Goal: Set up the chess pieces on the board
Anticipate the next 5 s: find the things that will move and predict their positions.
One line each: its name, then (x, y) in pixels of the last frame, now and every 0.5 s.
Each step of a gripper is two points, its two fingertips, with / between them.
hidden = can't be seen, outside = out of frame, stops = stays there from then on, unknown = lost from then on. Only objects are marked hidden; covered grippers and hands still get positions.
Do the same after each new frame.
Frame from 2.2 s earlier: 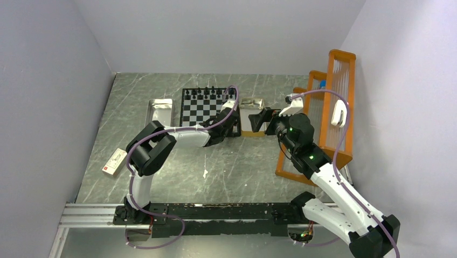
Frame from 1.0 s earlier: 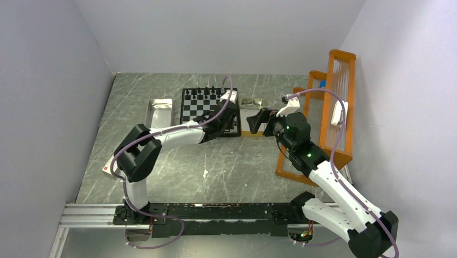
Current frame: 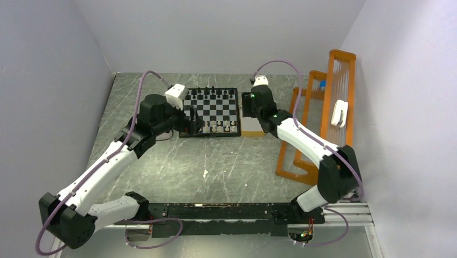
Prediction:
robot's left gripper: (187, 115)/(204, 122) (168, 120)/(186, 126) (159, 119)/(179, 123) stops
robot's right gripper: (245, 107)/(258, 105) (257, 106)/(262, 104) (258, 106)/(262, 105) (257, 107)/(260, 105) (258, 107)/(261, 106) (257, 107)/(260, 106) (258, 107)/(260, 105) (258, 107)/(260, 105) (258, 107)/(259, 105) (258, 108)/(259, 107) (253, 99)/(254, 98)

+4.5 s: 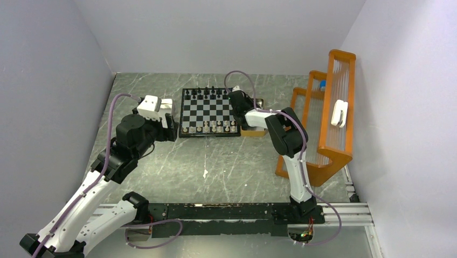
robot's left gripper: (158, 119)/(178, 123) (157, 118)/(176, 122) (154, 118)/(174, 121) (150, 117)/(171, 120) stops
robot's right gripper: (258, 108)/(259, 107) (252, 98)/(253, 98) (225, 97)/(227, 97) (200, 115)/(202, 115) (196, 117)/(197, 116) (185, 117)/(186, 116) (184, 121)/(186, 121) stops

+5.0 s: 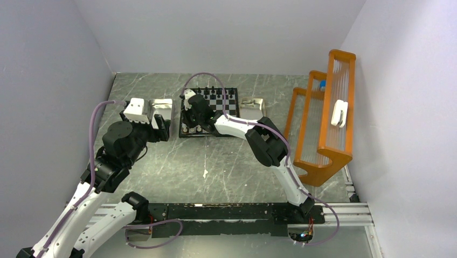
robot's right gripper: (184, 122)/(185, 121) (184, 122)/(186, 121) (184, 122)/(186, 121) (184, 122)/(186, 121) (184, 123)/(186, 122) (184, 123)/(187, 121) (186, 117)/(191, 114) (229, 99)/(233, 98) (249, 102)/(252, 102) (245, 103)/(249, 104) (243, 101)/(246, 103)

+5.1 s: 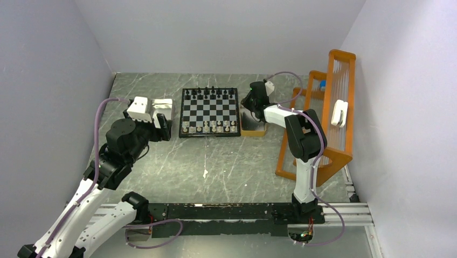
robot's right gripper: (243, 101)/(246, 103) (246, 103)/(248, 106) (248, 105)/(249, 108) (246, 106)/(248, 109) (245, 104)/(246, 108) (244, 103)/(245, 107) (244, 104)/(244, 106) (245, 105)/(246, 107) (251, 97)/(252, 98) (237, 94)/(238, 95) (199, 108)/(201, 108)

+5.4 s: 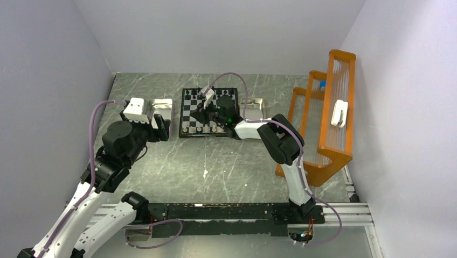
robot's right gripper: (191, 114)/(192, 113) (188, 117)/(189, 116) (190, 119)/(191, 118) (190, 119)/(191, 117) (189, 120)/(191, 118) (190, 121)/(191, 119) stops

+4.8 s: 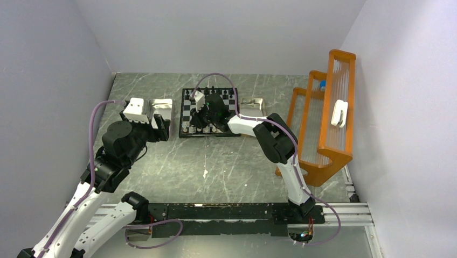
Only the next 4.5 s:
robot's right gripper: (190, 123)/(192, 121) (189, 116)/(193, 113) (219, 92)/(225, 91) (248, 103)/(255, 102) (249, 106)/(257, 105) (248, 101)/(256, 101) (249, 102)/(254, 101) (250, 101)/(252, 101) (251, 107)/(253, 107) (251, 112)/(254, 112)

